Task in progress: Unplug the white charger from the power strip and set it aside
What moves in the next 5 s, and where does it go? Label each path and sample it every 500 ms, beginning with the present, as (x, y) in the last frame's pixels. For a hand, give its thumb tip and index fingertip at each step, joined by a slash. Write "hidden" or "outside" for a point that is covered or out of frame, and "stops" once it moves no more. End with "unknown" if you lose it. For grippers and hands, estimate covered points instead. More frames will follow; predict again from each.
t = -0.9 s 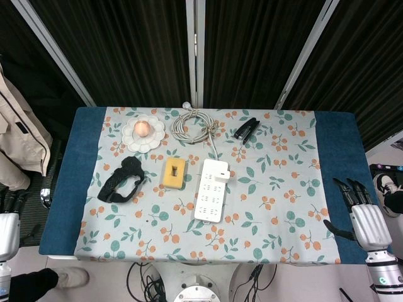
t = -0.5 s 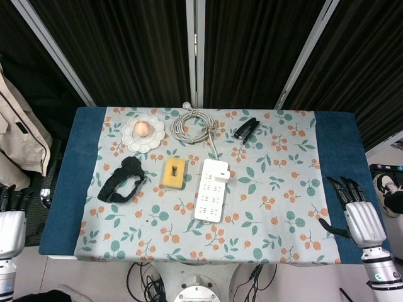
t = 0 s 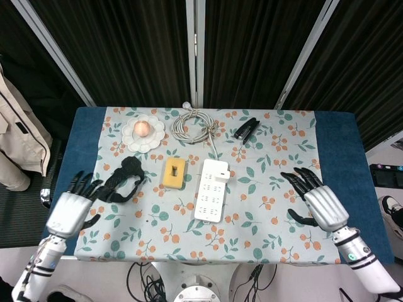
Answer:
left robot hand: (100, 216)/(105, 187) (171, 224)/(189, 208) (191, 224)/(210, 208) (194, 224)/(212, 208) (196, 223)/(213, 207) (196, 222)/(213, 205) (196, 221)/(214, 204) (196, 220)/(213, 203) (196, 220)/(212, 202) (195, 221)/(212, 202) (190, 214)/(205, 194)
right robot hand: (289, 210)/(281, 173) (247, 197)/(228, 167) (226, 191)/(207, 164) (220, 190)/(201, 166) (219, 186)/(203, 167) (218, 183)/(209, 172) (220, 182)/(212, 172) (221, 181)/(214, 171) (225, 181)/(219, 172) (230, 178)/(225, 169) (251, 180)/(248, 170)

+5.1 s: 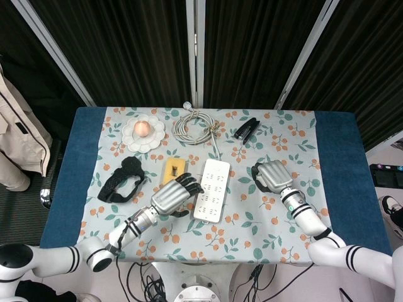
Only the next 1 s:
left robot hand: (188, 212)/(203, 191) (147, 191)/(155, 166) (71, 198)/(68, 170)
right robot hand: (256, 181)/(253, 171) (262, 180)/(253, 152) (308, 193)/(305, 159)

